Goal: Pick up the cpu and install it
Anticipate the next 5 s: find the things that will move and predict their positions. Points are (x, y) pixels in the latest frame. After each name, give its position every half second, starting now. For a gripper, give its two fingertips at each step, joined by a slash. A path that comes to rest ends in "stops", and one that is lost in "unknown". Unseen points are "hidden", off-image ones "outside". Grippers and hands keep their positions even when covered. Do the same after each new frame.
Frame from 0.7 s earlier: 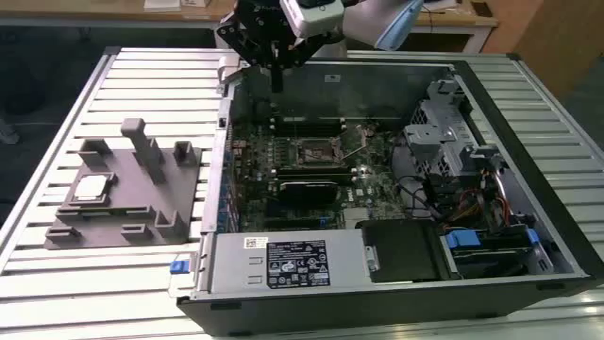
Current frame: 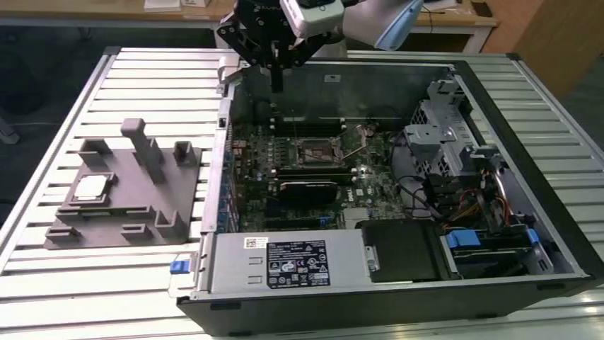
gripper: (279, 106)/(279, 106) (279, 106)/(279, 106) (276, 106)/(275, 106) (272, 106)/(271, 106) (267, 107)/(267, 107) (261, 107)/(261, 107) (244, 108)/(244, 108) (237, 108)/(237, 108) (232, 108)/(231, 108) (227, 108)/(226, 108) (222, 108)/(222, 108)

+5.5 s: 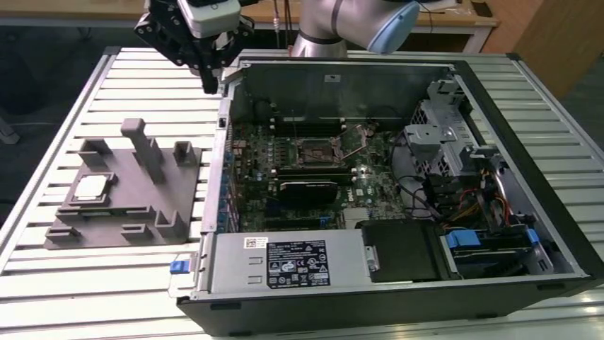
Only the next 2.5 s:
gripper: (218, 109)/(217, 109) (213, 109)/(212, 109) (207, 109)/(206, 109) (202, 109)/(201, 109) (197, 109)/(197, 109) (192, 110)/(192, 110)

